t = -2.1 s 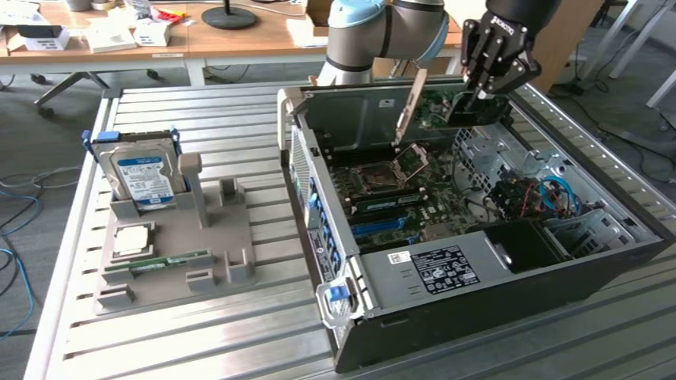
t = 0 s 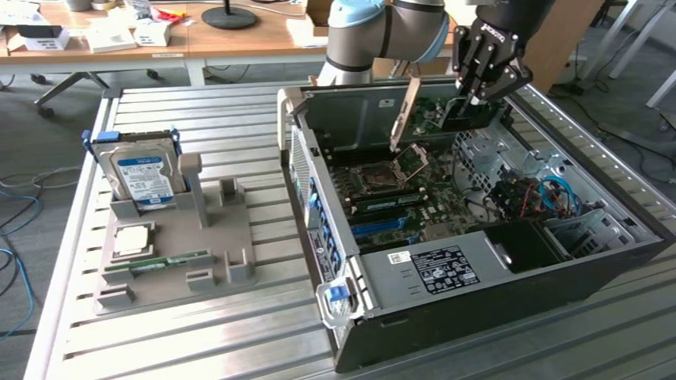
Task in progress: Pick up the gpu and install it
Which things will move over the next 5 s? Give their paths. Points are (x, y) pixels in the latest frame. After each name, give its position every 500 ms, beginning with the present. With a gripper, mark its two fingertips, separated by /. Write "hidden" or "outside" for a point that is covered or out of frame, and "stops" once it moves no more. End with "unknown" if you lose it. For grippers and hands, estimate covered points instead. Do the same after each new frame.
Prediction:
graphics card with metal bracket: (446, 114) (443, 117) (439, 120) (435, 123) (431, 127) stops
gripper: (458, 107)/(465, 114) (456, 109)/(462, 116) (452, 112)/(459, 119) (448, 115)/(454, 123) (443, 119)/(449, 126) stops

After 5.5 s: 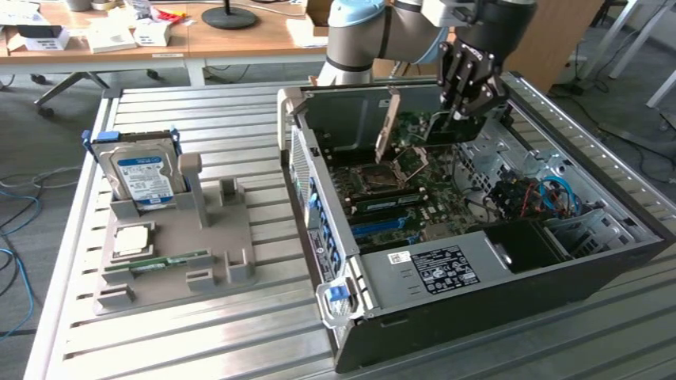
graphics card with metal bracket: (431, 128) (432, 130) (432, 133) (433, 135) (433, 138) (432, 141) (432, 143) (432, 145) (431, 145) (430, 147) (429, 150)
gripper: (443, 121)/(449, 128) (445, 123)/(450, 131) (445, 125)/(451, 133) (445, 128)/(451, 135) (445, 130)/(451, 138) (445, 134)/(450, 141) (444, 137)/(449, 145) (444, 138)/(449, 145) (444, 138)/(449, 145) (443, 139)/(449, 147) (441, 143)/(447, 151)

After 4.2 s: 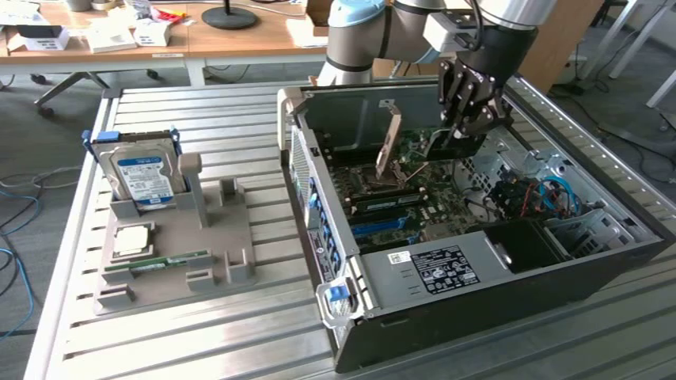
graphics card with metal bracket: (431, 145) (430, 148) (428, 151) (427, 154) (426, 157) (425, 158) (424, 160) (424, 161) stops
gripper: (444, 138)/(449, 145) (442, 141)/(448, 148) (441, 144)/(446, 152) (439, 147)/(445, 155) (439, 149)/(444, 157) (438, 151)/(443, 159) (437, 153)/(442, 161) (437, 154)/(442, 162) stops

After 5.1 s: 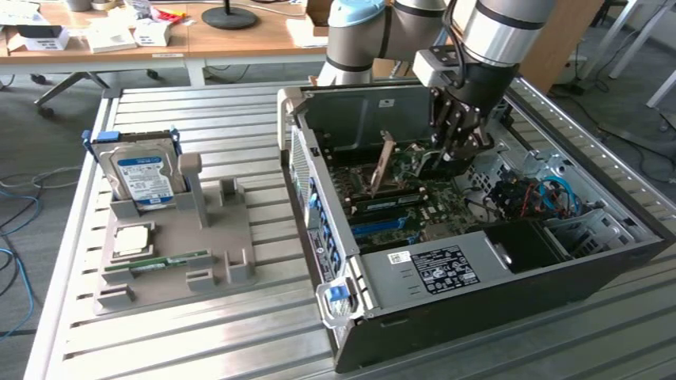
graphics card with metal bracket: (421, 166) (420, 167) (419, 169) (419, 169) (419, 170) (419, 171) (419, 172) (417, 174) (415, 177) (414, 179) (412, 182)
gripper: (435, 158)/(440, 166) (434, 160)/(439, 168) (433, 161)/(438, 169) (432, 161)/(437, 169) (433, 162)/(438, 170) (434, 164)/(439, 172) (434, 165)/(439, 173) (432, 168)/(437, 176) (431, 171)/(436, 179) stops

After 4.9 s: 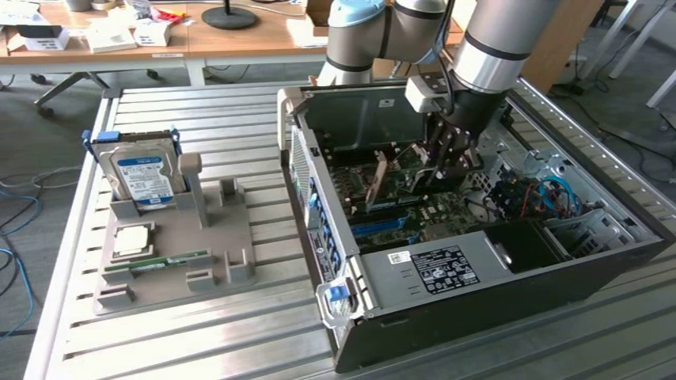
graphics card with metal bracket: (413, 182) (409, 182) (405, 183) (400, 184) (398, 184) (397, 185) (396, 185) (397, 187) (397, 189) stops
gripper: (428, 175)/(433, 183) (425, 176)/(430, 184) (421, 177)/(425, 185) (416, 177)/(421, 185) (413, 178)/(418, 186) (413, 178)/(417, 186) (413, 178)/(417, 186) (414, 180)/(418, 188) (414, 182)/(418, 190) stops

